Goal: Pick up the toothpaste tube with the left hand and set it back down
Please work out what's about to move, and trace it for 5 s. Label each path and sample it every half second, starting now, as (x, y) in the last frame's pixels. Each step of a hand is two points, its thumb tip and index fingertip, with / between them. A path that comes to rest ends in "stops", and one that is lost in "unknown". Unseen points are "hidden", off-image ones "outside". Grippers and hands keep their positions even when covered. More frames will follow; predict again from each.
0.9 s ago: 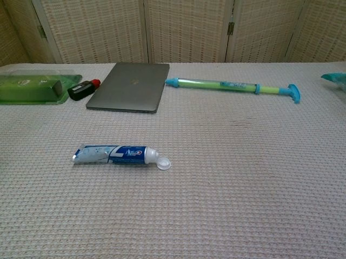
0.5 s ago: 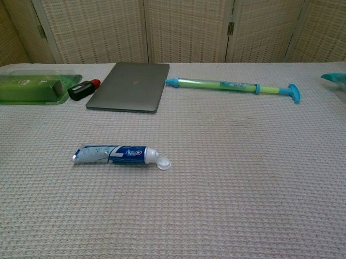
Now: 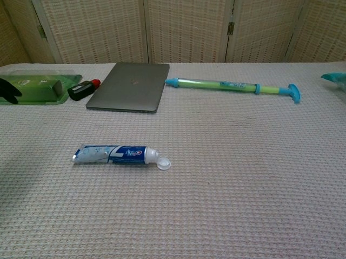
blue and white toothpaste tube: (118, 155) (118, 155) (118, 155) (118, 155) (121, 125) (143, 93) (152, 87) (151, 91) (141, 94) (139, 93) (143, 89)
left robot hand: (0, 141)/(22, 95) (68, 165)/(94, 127) (97, 166)/(115, 141) (101, 162)/(109, 148) (104, 137)/(107, 122) (118, 113)/(123, 91) (126, 115)/(131, 86) (125, 121)/(132, 89) (117, 123)/(123, 92) (115, 121)/(121, 91) (119, 117)/(125, 88)
right robot hand: outside outside outside outside outside (317, 98)/(275, 0) (242, 89)/(212, 0) (210, 74)/(183, 0) (214, 74)/(184, 0) (199, 93)/(161, 3) (164, 105)/(123, 15)

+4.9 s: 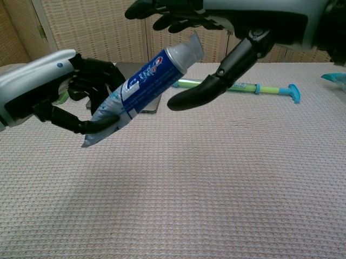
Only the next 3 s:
blue and white toothpaste tube: (144, 90) (141, 88) (138, 89) (135, 90) (124, 103) (90, 133) (74, 145)
left robot hand: (119, 117)/(125, 88) (117, 116)/(123, 87) (116, 115)/(122, 86) (114, 115)/(120, 87) (104, 124)/(109, 99) (76, 144)/(83, 126) (48, 136)/(61, 108)
right robot hand: (168, 105)/(125, 15) (148, 106)/(114, 16) (140, 109)/(106, 20) (142, 100)/(110, 13) (181, 64)/(155, 0) (245, 50)/(235, 0) (314, 63)/(314, 0)

